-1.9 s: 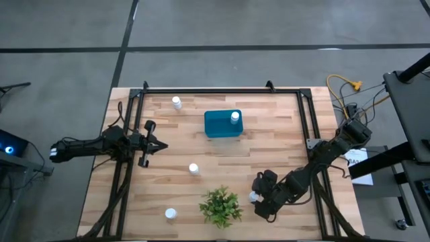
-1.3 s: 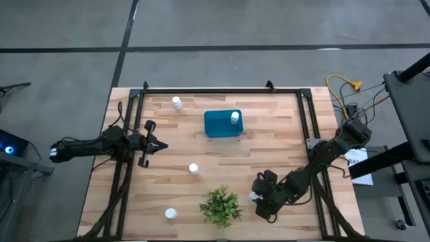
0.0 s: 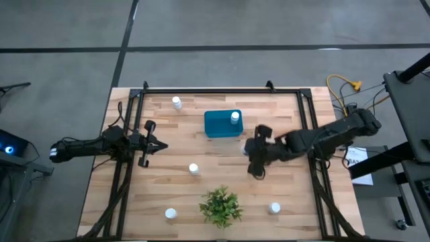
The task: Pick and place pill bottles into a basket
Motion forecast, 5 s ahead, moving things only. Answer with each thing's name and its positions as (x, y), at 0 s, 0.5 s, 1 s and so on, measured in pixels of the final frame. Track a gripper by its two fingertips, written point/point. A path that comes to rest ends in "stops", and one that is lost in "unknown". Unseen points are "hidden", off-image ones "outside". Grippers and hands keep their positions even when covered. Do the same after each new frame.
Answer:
white pill bottle: (246, 149) (237, 124) (237, 120) (232, 118) (226, 118) stops
robot's right gripper: (245, 153)/(247, 146) (238, 127)/(240, 121) (240, 119)/(242, 114) (235, 121)/(236, 116) (223, 121)/(224, 115) stops

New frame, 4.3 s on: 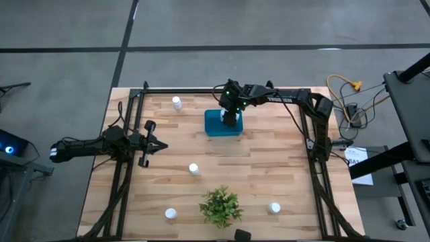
robot's right gripper: (223, 116)/(224, 112) (223, 117)/(224, 113) (223, 118)/(224, 112) (222, 118)/(223, 110) (222, 115)/(224, 108) (233, 115)/(235, 107) (243, 139)/(245, 130) (253, 160)/(254, 151) (263, 173)/(265, 164) (265, 189)/(267, 180) (269, 200)/(272, 190)

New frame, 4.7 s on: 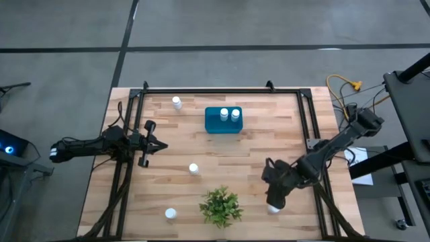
robot's right gripper: (266, 193)/(268, 184) (271, 206)/(273, 196) (277, 211)/(279, 201) (279, 210)/(280, 201) (277, 209)/(279, 199) (275, 205)/(277, 195) (274, 207)/(277, 195) (276, 212)/(281, 198) stops

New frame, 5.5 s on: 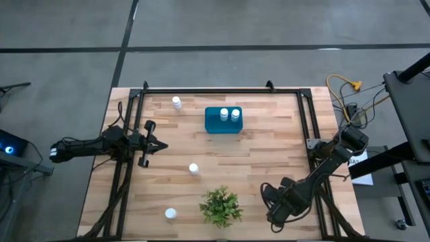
white pill bottle: hidden hidden hidden (254, 131) (242, 120) (238, 117) (236, 118) (235, 119) (235, 122) stops
robot's right gripper: (275, 207)/(278, 200) (274, 200)/(275, 194) (264, 169)/(266, 163) (257, 136)/(259, 130) (242, 120)/(244, 115) (240, 119)/(241, 114) (236, 120)/(237, 115) (236, 123)/(237, 118) (236, 125)/(237, 121) stops

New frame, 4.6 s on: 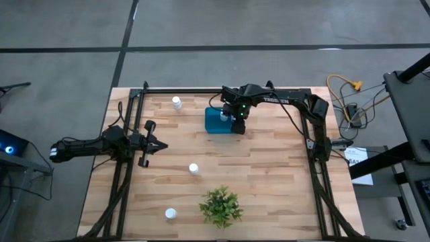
robot's right gripper: (236, 126)/(236, 122) (236, 128)/(237, 123) (236, 130)/(237, 122) (236, 129)/(237, 122) (236, 130)/(238, 121) (236, 127)/(238, 118) (240, 136)/(240, 130) (225, 151)/(225, 151) (233, 150)/(233, 150) (246, 153)/(246, 153) (263, 147)/(263, 146)

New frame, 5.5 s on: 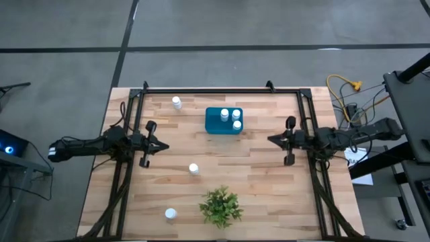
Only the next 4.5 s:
robot's left gripper: (169, 147)/(169, 147) (169, 147)/(169, 147) (169, 147)/(169, 147) (169, 147)/(169, 147) (169, 147)/(169, 147) (168, 142)/(168, 142) (170, 142)/(170, 142) (171, 135)/(170, 145) (172, 129)/(172, 143) (166, 117)/(169, 131)
robot's right gripper: (267, 138)/(267, 138) (276, 136)/(276, 136) (279, 143)/(279, 143) (279, 153)/(279, 152) (278, 152)/(278, 152) (274, 155)/(274, 155) stops

